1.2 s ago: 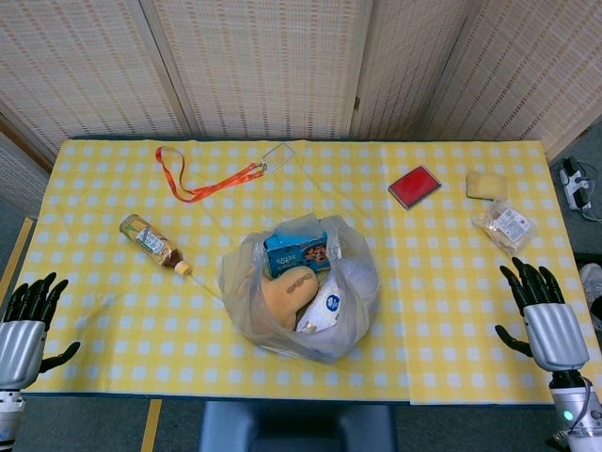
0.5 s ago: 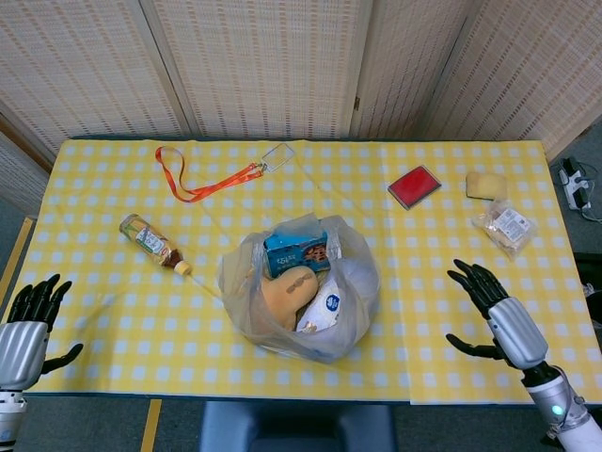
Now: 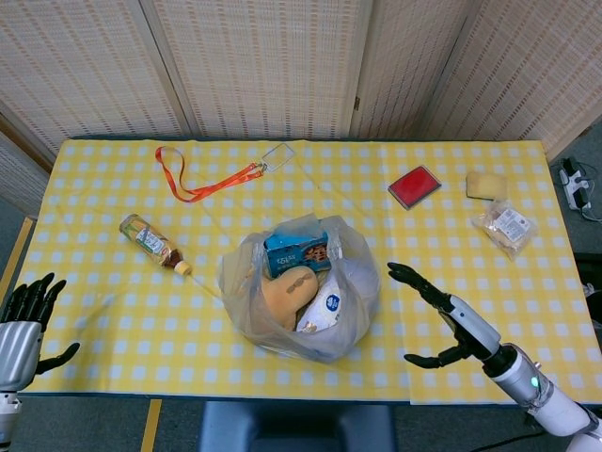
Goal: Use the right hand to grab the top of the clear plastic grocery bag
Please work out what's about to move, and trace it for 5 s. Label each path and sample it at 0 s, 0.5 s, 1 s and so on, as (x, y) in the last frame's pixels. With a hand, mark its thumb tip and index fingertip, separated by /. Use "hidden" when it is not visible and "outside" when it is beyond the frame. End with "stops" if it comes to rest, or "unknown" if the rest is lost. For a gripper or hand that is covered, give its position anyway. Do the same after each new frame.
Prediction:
left robot hand: (78, 344)/(65, 281) (76, 344)/(62, 281) (75, 345)/(59, 281) (74, 345)/(58, 281) (72, 345)/(56, 281) (70, 346)/(53, 282) (68, 346)/(49, 282) stops
right robot hand: (404, 356)/(388, 265) (384, 339)/(361, 251) (364, 331)/(336, 248) (340, 331)/(309, 252) (314, 331)/(283, 255) (293, 329)/(260, 255) (274, 327)/(239, 254) (263, 321)/(223, 249) (251, 308)/(210, 241) (244, 285)/(219, 244) (252, 268)/(240, 258)

